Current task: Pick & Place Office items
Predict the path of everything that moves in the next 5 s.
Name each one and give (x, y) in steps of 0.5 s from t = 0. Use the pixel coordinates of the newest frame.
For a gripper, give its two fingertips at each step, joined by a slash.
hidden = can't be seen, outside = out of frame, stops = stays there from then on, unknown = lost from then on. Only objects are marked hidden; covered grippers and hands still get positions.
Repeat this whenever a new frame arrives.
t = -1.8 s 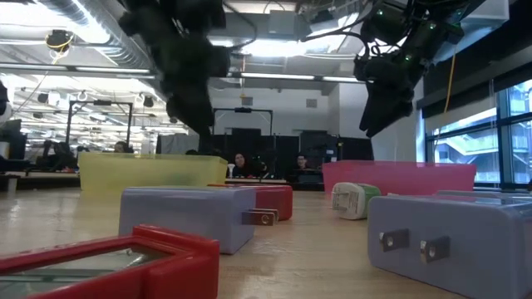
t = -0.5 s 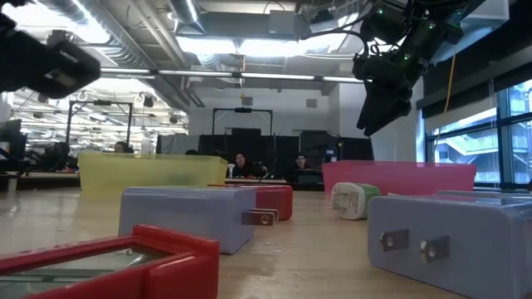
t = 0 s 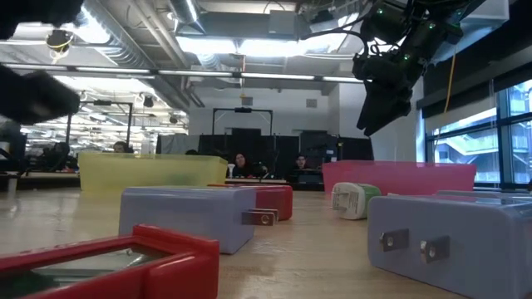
light green and white charger: hidden hidden (96, 163) (166, 141) (235, 118) (295, 94) (306, 79) (315, 68) (320, 76) (357, 117) (394, 155)
robot's left gripper: outside outside (106, 175)/(68, 185) (245, 124)/(236, 135) (284, 121)/(288, 124) (292, 99)/(298, 103) (305, 79)/(312, 83) (313, 69)/(319, 73) (313, 66)/(322, 71) (305, 82)/(316, 84) (301, 89)/(312, 92)
robot's right gripper: (359, 128)/(366, 135) (359, 128)/(366, 135) (359, 128)/(366, 135) (359, 128)/(366, 135) (335, 110)/(343, 119) (311, 78)/(322, 98) (303, 61)/(314, 89) (300, 65)/(308, 86) (304, 72)/(309, 85) (360, 134)/(369, 136) (387, 171)/(397, 169)

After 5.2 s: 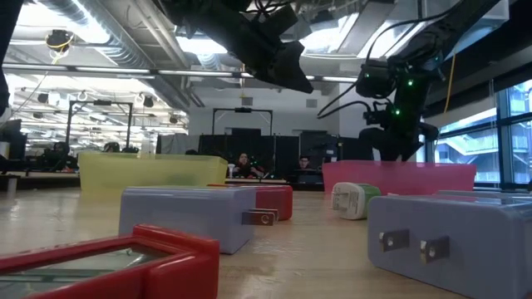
robot's left gripper: (301, 90)/(312, 92) (295, 99)/(306, 102) (297, 119)/(302, 115) (256, 159)/(237, 156) (231, 172)/(225, 165) (231, 169)/(230, 158) (230, 169)/(228, 158) (232, 169)/(227, 159) (232, 168)/(228, 159) (241, 164)/(243, 160) (277, 128)/(292, 124)
robot's right gripper: (384, 172)/(394, 169) (380, 167)/(396, 162) (373, 112)/(388, 114) (375, 99)/(390, 104) (366, 88)/(376, 102) (391, 80)/(384, 96) (414, 144)/(399, 148) (430, 193)/(411, 187) (446, 215)/(426, 205) (439, 211)/(428, 206) (369, 146)/(367, 142)

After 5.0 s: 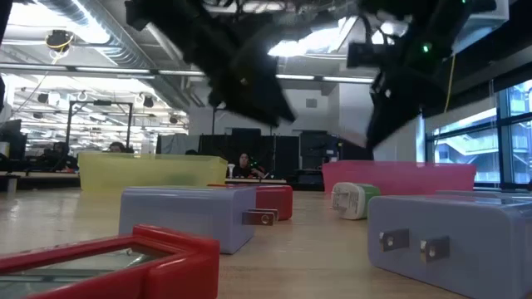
flat whitish stick: (355, 138) (335, 90) (331, 73) (327, 80) (315, 104) (303, 128) hidden hidden hidden hidden hidden
robot's left gripper: (277, 128)/(292, 124) (305, 82)/(324, 71) (321, 71)/(338, 54) (330, 71)/(337, 61) (331, 71)/(336, 64) (300, 119)/(304, 116) (215, 115)/(219, 115) (176, 126)/(180, 128) (173, 158)/(176, 159) (173, 156)/(178, 159) (171, 135)/(178, 140)
robot's right gripper: (369, 146)/(367, 142) (350, 103)/(348, 92) (343, 89)/(340, 76) (344, 88)/(341, 74) (343, 94)/(338, 75) (371, 93)/(361, 85) (464, 122)/(446, 122) (527, 181)/(509, 170) outside outside outside

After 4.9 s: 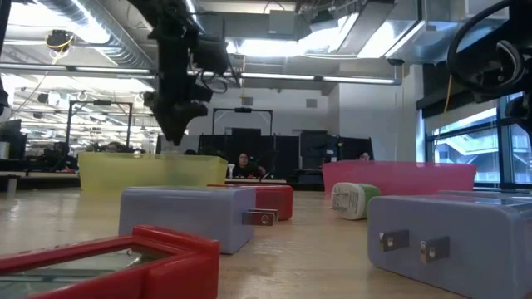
flat black stick: hidden hidden hidden hidden hidden hidden (449, 130) (365, 76) (331, 49) (323, 42) (320, 43)
robot's left gripper: (169, 142)/(176, 147) (176, 117)/(185, 121) (175, 116)/(183, 120) (175, 116)/(183, 120) (175, 116)/(184, 120) (176, 116)/(184, 120) (242, 105)/(250, 98) (303, 47)/(314, 30) (311, 44)/(324, 25) (317, 38)/(328, 19) (318, 37)/(323, 28)
robot's right gripper: outside outside outside outside outside outside (457, 131)/(445, 127) (372, 90)/(372, 85) (335, 63)/(336, 56) (331, 59)/(332, 51) (332, 60)/(333, 50)

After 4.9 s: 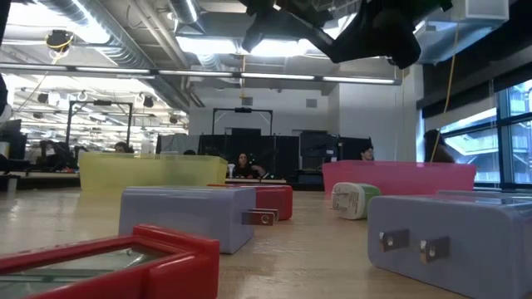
flat black stick: (321, 42) (318, 50) (248, 119) (198, 153) hidden hidden hidden hidden hidden hidden hidden
small white charger: hidden hidden hidden hidden hidden hidden hidden (527, 184) (468, 144) (399, 113) (375, 128)
robot's left gripper: (318, 35)/(324, 27) (316, 41)/(321, 33) (249, 107)/(253, 106) (197, 145)/(201, 146) (187, 154)/(194, 156) (194, 131)/(204, 134) (209, 121)/(219, 122) (212, 118)/(220, 119) stops
robot's right gripper: (332, 60)/(333, 50) (329, 61)/(328, 51) (377, 86)/(368, 88) (422, 142)/(413, 138) (429, 146)/(418, 145) (499, 142)/(490, 162) outside outside (494, 156)/(485, 154) (405, 121)/(407, 119) (371, 134)/(377, 131)

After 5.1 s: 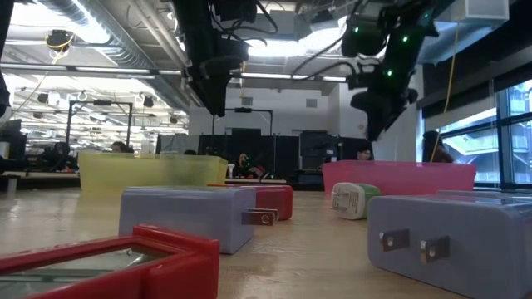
small white charger: (371, 132) (370, 155) hidden hidden hidden hidden hidden hidden hidden hidden hidden
robot's right gripper: (371, 140)/(377, 137) (372, 163)/(378, 160) (365, 179)/(372, 176) (364, 173)/(375, 168) (407, 120)/(417, 123) outside outside outside outside outside (463, 157)/(490, 165)

